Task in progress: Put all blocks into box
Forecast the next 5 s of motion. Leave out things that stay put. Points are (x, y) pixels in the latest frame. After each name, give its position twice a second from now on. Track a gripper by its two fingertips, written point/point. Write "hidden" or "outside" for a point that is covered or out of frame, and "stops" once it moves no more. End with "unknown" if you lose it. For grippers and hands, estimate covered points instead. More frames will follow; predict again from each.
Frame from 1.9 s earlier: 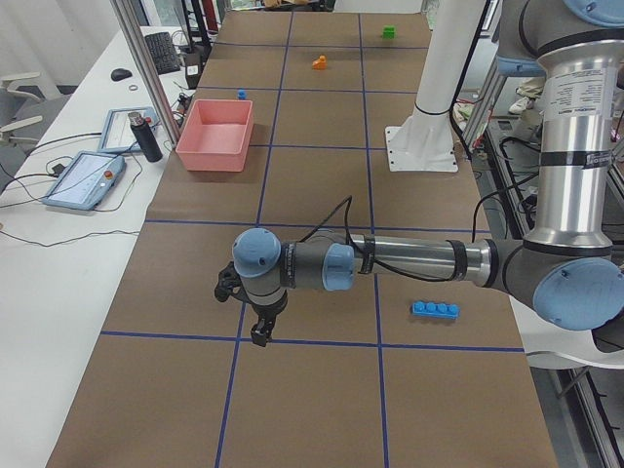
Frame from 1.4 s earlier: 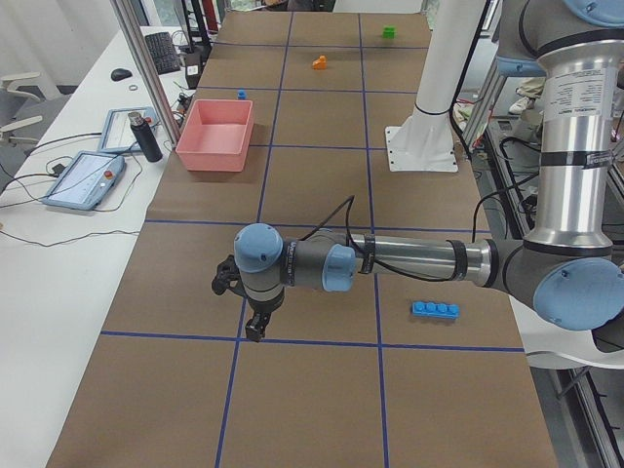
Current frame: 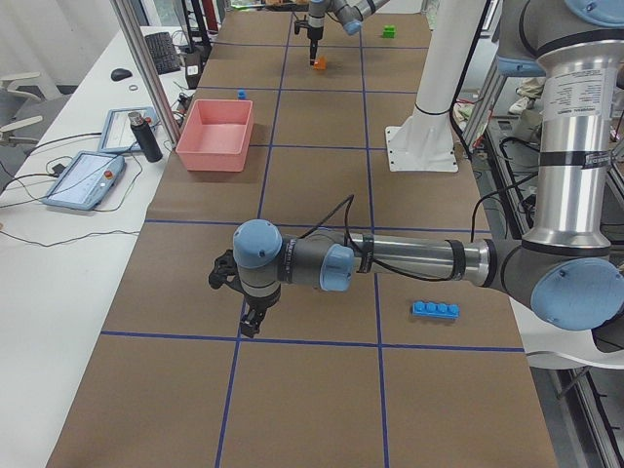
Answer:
orange block: (319, 63) (319, 63) (312, 64) (304, 65) (297, 66) (249, 79) (230, 93) (223, 106) (229, 116) (236, 126) (236, 126)
robot's left gripper: (255, 330)/(273, 298) (255, 330)/(273, 298) (255, 330)/(273, 298) (255, 329)/(273, 297) (234, 309)/(255, 280) (217, 300)/(237, 272) (218, 291)/(236, 262) (224, 272)/(242, 246) (253, 250)/(270, 227) (282, 258)/(301, 239) (297, 271)/(317, 254)
robot's right gripper: (313, 65)/(314, 56) (318, 68)/(319, 60) (321, 70)/(321, 66) (314, 68)/(314, 65) (282, 75)/(282, 73) (244, 86)/(246, 83) (219, 95)/(222, 90) (222, 111)/(225, 106) (220, 110)/(226, 98) (221, 93)/(227, 81) (223, 87)/(229, 75)

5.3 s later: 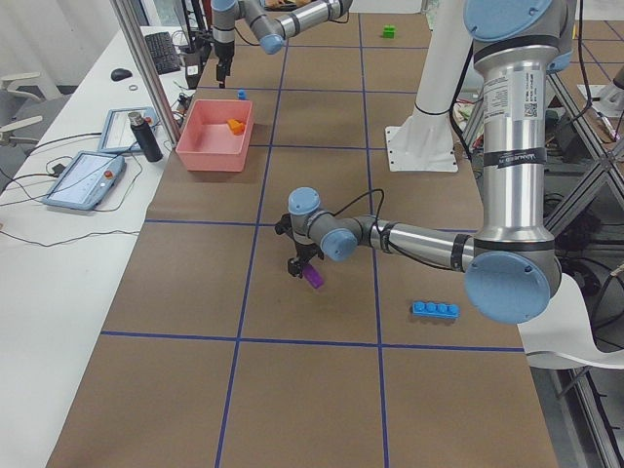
purple block: (310, 273) (310, 267) (307, 258) (271, 211) (235, 164) (210, 137) hidden hidden hidden hidden hidden
robot's left gripper: (300, 276)/(320, 259) (306, 274)/(316, 266) (300, 263)/(308, 256) (267, 223)/(272, 216) (231, 165)/(233, 157) (204, 137)/(204, 130) (207, 133)/(206, 122) (213, 131)/(211, 113) (213, 129)/(212, 111) (214, 128)/(213, 111) (217, 133)/(220, 116)
robot's right gripper: (224, 88)/(229, 76) (227, 88)/(232, 76) (228, 88)/(233, 76) (238, 83)/(240, 72) (244, 85)/(246, 73) (244, 87)/(246, 76) (241, 89)/(242, 78) (240, 95)/(241, 83) (243, 100)/(244, 90) (242, 98)/(243, 94) (214, 80)/(217, 77)

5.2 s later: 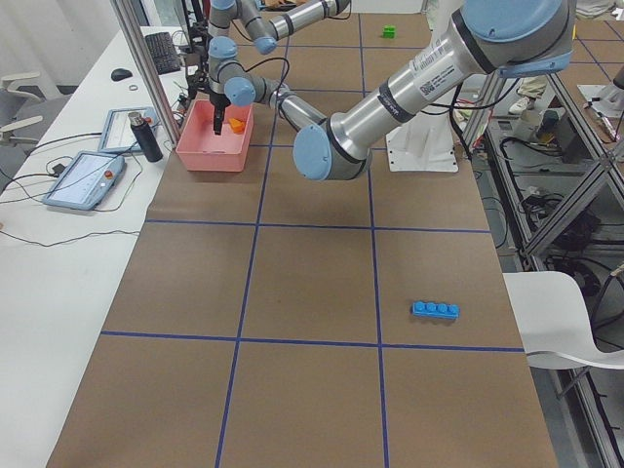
robot's left gripper: (217, 141)/(222, 123) (213, 156)/(221, 136) (226, 176)/(233, 155) (260, 205)/(266, 182) (311, 250)/(314, 224) (371, 297)/(372, 269) (403, 308)/(401, 281) (417, 320)/(418, 294) (420, 319)/(421, 301) (421, 320)/(422, 304) (422, 320)/(424, 306)
robot's right gripper: (208, 80)/(212, 77) (215, 102)/(220, 98) (224, 88)/(232, 77) (249, 68)/(254, 57) (284, 53)/(285, 43) (308, 42)/(307, 31) (312, 39)/(312, 28) (315, 38)/(314, 27) stops

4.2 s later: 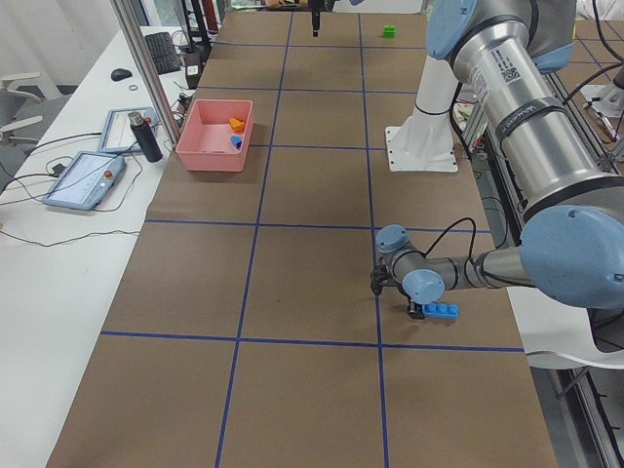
long blue block: (435, 310) (436, 312) (436, 314) hidden hidden hidden hidden hidden (217, 125) (223, 140) (226, 148)
robot's left gripper: (420, 318)/(421, 303) (422, 320)/(423, 305) (423, 319)/(424, 308) (423, 299)/(424, 289) (380, 241)/(381, 231) (319, 176)/(318, 166) (263, 125)/(261, 115) (214, 108)/(211, 100) (207, 131)/(205, 124) (218, 132)/(215, 116) (225, 156)/(232, 139)
robot's right gripper: (317, 37)/(316, 26) (317, 37)/(316, 27) (317, 37)/(316, 26) (316, 37)/(316, 26) (315, 37)/(315, 26) (314, 37)/(313, 27) (312, 37)/(311, 27) (312, 37)/(310, 27) (311, 38)/(310, 27) (312, 36)/(311, 26) (326, 26)/(324, 15)

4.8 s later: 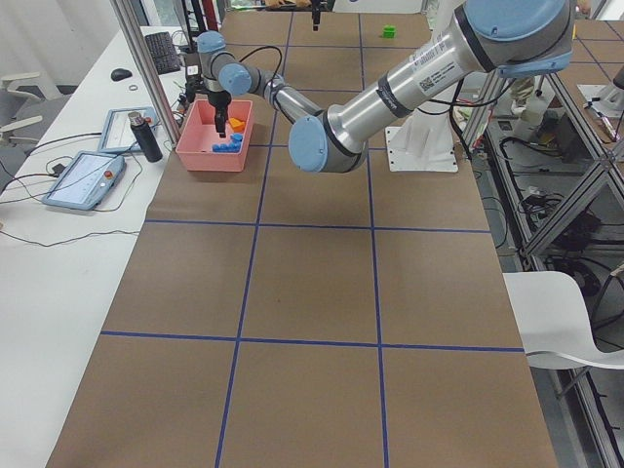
green block: (388, 31) (388, 31) (388, 31) (388, 31) (388, 31) (388, 31) (388, 31) (385, 31) (380, 29) (374, 28) (342, 28)
robot's left gripper: (223, 138)/(225, 122) (225, 186)/(235, 168) (223, 234)/(240, 215) (224, 240)/(241, 220) (229, 241)/(246, 221) stops
robot's right gripper: (317, 31)/(316, 20) (339, 24)/(336, 13) (364, 26)/(362, 17) (385, 27)/(384, 18) (389, 27)/(388, 20) (386, 32)/(385, 26) (390, 34)/(387, 27) (391, 35)/(389, 30) (390, 33)/(388, 29) (377, 30)/(376, 27) (338, 32)/(338, 29)

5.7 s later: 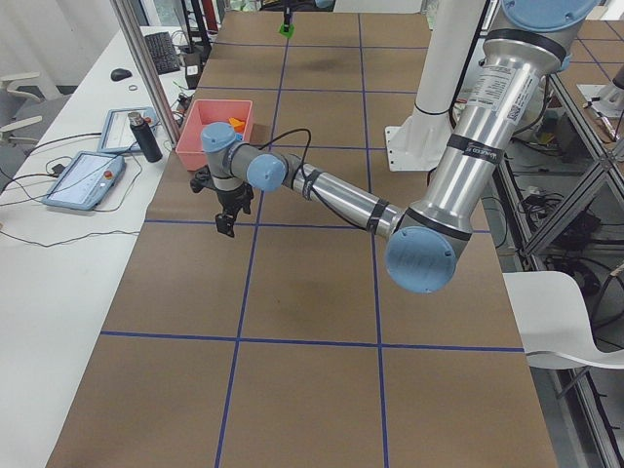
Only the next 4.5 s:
green block: (286, 30) (265, 34) (242, 62) (218, 93) (212, 113) (209, 126) stops
robot's left gripper: (232, 236)/(247, 215) (231, 235)/(247, 214) (231, 235)/(246, 214) (231, 235)/(246, 214) (231, 236)/(246, 215) (231, 237)/(246, 216) (217, 258)/(235, 236) (207, 308)/(229, 282) (235, 354)/(252, 321) (245, 355)/(259, 320)
robot's right gripper: (286, 32)/(287, 29) (251, 44)/(252, 41) (225, 74)/(227, 70) (220, 97)/(223, 92) (218, 97)/(225, 85) (232, 66)/(236, 54) (277, 37)/(276, 26) (314, 16)/(311, 7) (331, 15)/(328, 6) (330, 16)/(329, 7)

